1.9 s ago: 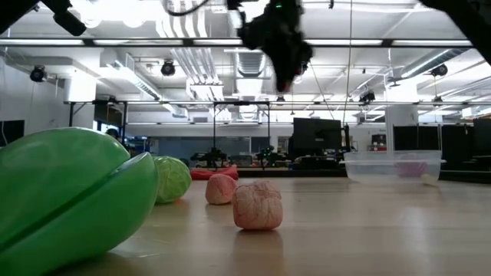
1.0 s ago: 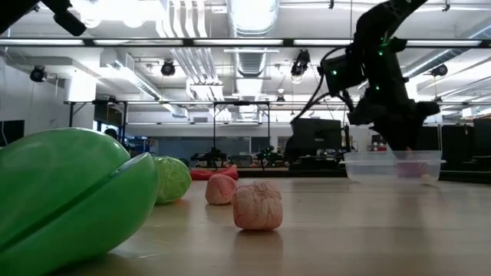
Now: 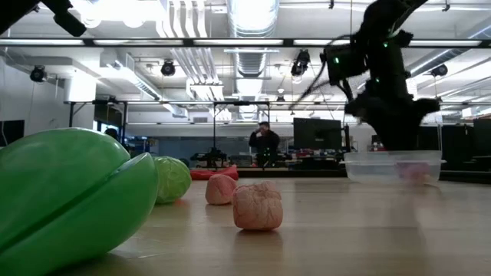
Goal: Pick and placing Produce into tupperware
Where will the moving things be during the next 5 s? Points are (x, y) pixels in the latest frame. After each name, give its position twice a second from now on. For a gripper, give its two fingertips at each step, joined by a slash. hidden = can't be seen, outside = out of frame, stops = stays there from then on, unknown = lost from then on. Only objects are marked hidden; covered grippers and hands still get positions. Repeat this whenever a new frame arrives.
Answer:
pale pink toy food cube: (258, 205) (258, 205) (258, 205) (257, 205) (252, 205) (244, 207) (247, 209) (246, 209) (271, 166) (343, 80) (398, 65)
robot's right gripper: (391, 155)/(404, 154) (343, 104)/(353, 109) (339, 74)/(341, 87) (329, 160)/(319, 171) (279, 196)/(267, 199) (274, 192)/(255, 194) (242, 236)/(225, 226) (235, 240)/(226, 230) (254, 224)/(246, 220) (339, 40)/(336, 52) (384, 70)/(387, 70)

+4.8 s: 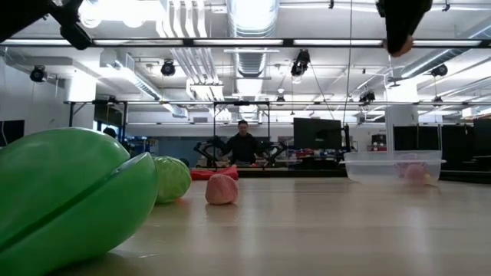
pale pink toy food cube: (400, 44) (395, 96) (387, 128) (379, 155) (373, 171) stops
rounded pink toy food: (222, 189) (222, 189) (222, 189) (222, 189) (222, 189) (222, 189) (222, 189) (218, 189) (205, 189) stops
robot's right gripper: (391, 56)/(392, 58) (392, 103)/(397, 103) (396, 148)/(402, 148) (396, 157)/(405, 157) (359, 122)/(370, 127) (310, 127)/(306, 134) (247, 159)/(244, 160) (217, 176)/(216, 175) (226, 202)/(226, 195) (205, 193)/(208, 187) (203, 193)/(207, 187)

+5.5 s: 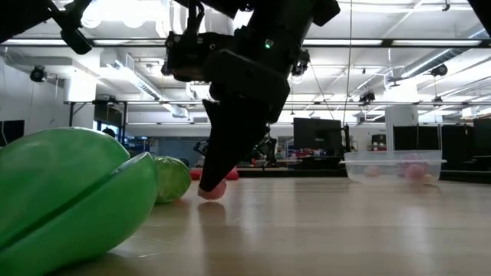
rounded pink toy food: (212, 186) (315, 68) (394, 120) (387, 148) (381, 170) stops
robot's right gripper: (205, 187)/(208, 183) (309, 72)/(311, 74) (389, 122)/(394, 121) (384, 157)/(390, 155) (373, 160)/(382, 158) (343, 121)/(343, 128) (301, 71)/(294, 96) (252, 49)/(237, 88) outside/(112, 71) (30, 88)/(110, 140) outside/(107, 145)

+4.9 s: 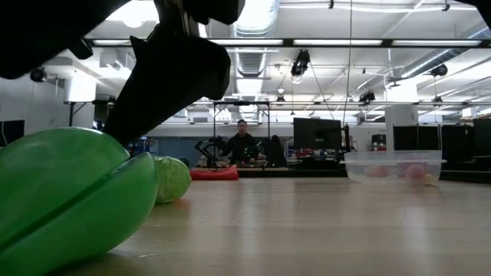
green toy starfruit: (65, 201) (65, 201) (68, 202) (71, 204) (68, 205) (54, 199) (49, 150) (69, 28) (232, 1) (307, 14) (367, 56)
robot's right gripper: (8, 82)/(109, 146) outside/(91, 173) (10, 210)/(110, 195) outside/(105, 203) outside/(111, 221) outside/(92, 218) outside/(72, 177) (52, 23)/(127, 78) outside/(260, 15) (300, 13)/(327, 28) (350, 70)/(378, 69)

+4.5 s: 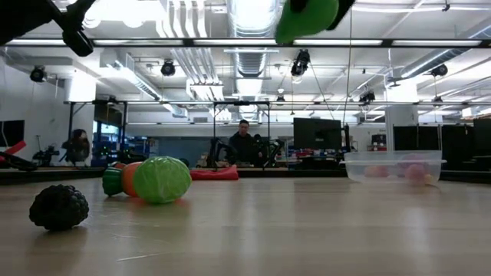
green toy starfruit: (307, 14) (367, 56) (404, 93) (404, 122) (404, 150) (401, 159) (397, 164) (394, 168) stops
robot's right gripper: (300, 13)/(327, 28) (350, 70)/(378, 69) (395, 106)/(424, 101) (387, 139)/(414, 136) (390, 152)/(416, 148) (376, 146)/(407, 143) (282, 63)/(305, 80) (154, 121)/(200, 133) (56, 166)/(137, 165) outside/(74, 189) (32, 232)/(95, 213)

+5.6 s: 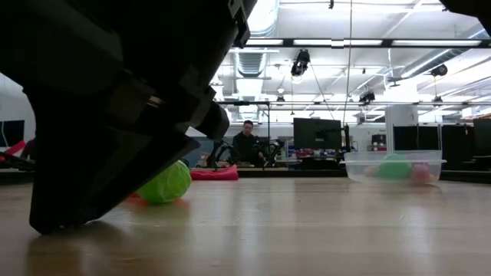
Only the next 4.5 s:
green toy starfruit: (394, 168) (394, 168) (394, 168) (394, 168) (394, 168) (394, 169) (390, 169) (377, 168) stops
toy blackberry: (64, 207) (86, 188) (233, 52) (314, 40) (379, 102) (394, 152) (400, 171) stops
robot's right gripper: (51, 227)/(90, 215) (58, 216)/(91, 207) (215, 67)/(227, 74) (308, 36)/(319, 39) (375, 106)/(385, 105) (393, 154)/(404, 153) (387, 158)/(404, 156) (300, 100)/(320, 109) (215, 131)/(231, 133) (153, 149)/(175, 150)

